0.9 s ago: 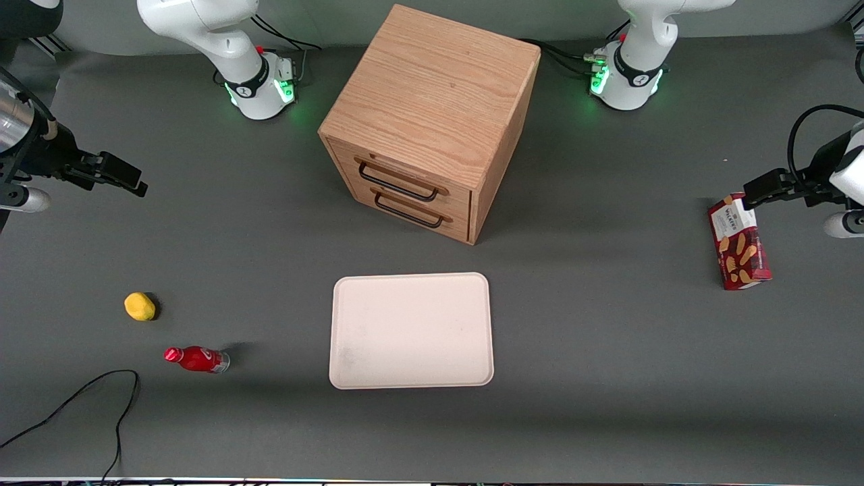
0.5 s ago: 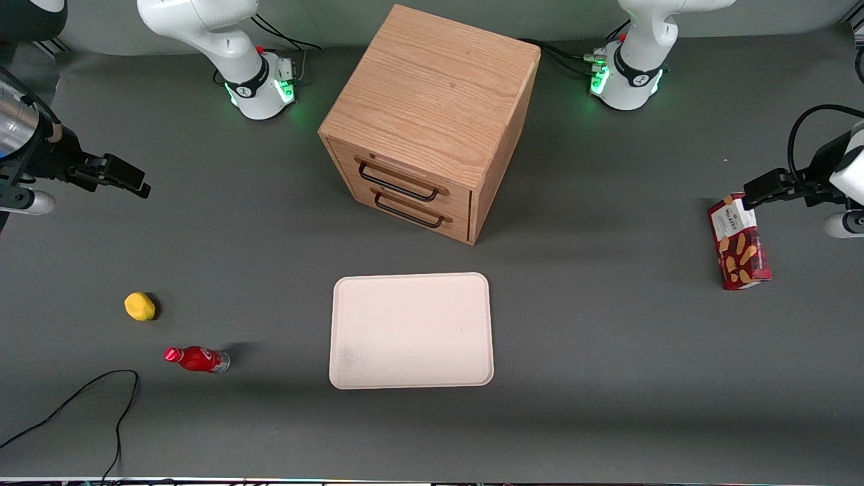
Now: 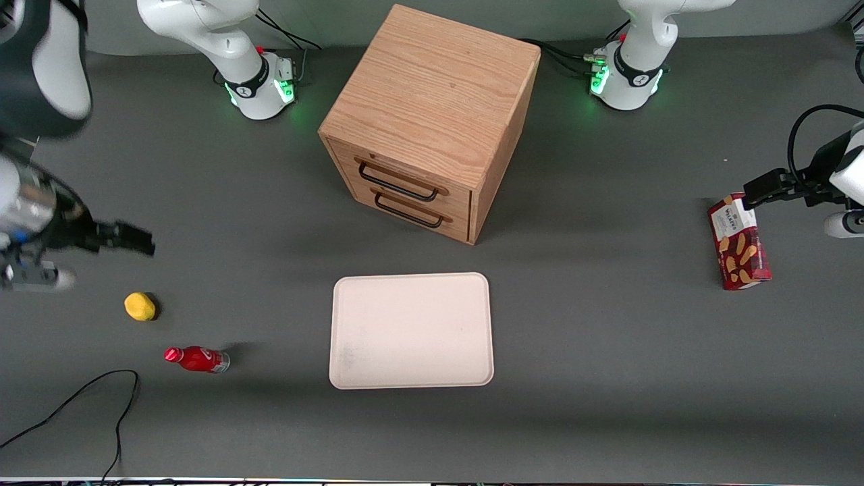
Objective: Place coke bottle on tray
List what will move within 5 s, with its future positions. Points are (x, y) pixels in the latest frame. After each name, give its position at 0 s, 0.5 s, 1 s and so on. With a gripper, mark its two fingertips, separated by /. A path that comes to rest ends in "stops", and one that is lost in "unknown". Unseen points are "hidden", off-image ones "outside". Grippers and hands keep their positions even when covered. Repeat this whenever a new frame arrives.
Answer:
red coke bottle: (198, 359) (198, 359) (198, 359) (198, 359) (198, 359) (191, 358) (189, 336) (275, 339) (340, 363) stops
gripper: (102, 249)/(151, 252) (126, 327)/(172, 324) (157, 350)/(198, 343) (162, 357)/(202, 350) (178, 356)/(195, 353) (171, 360)/(186, 356) (159, 332)/(177, 328) (253, 328)/(271, 325) (323, 358)/(338, 354) (323, 360)/(348, 356) (283, 345)/(328, 346)

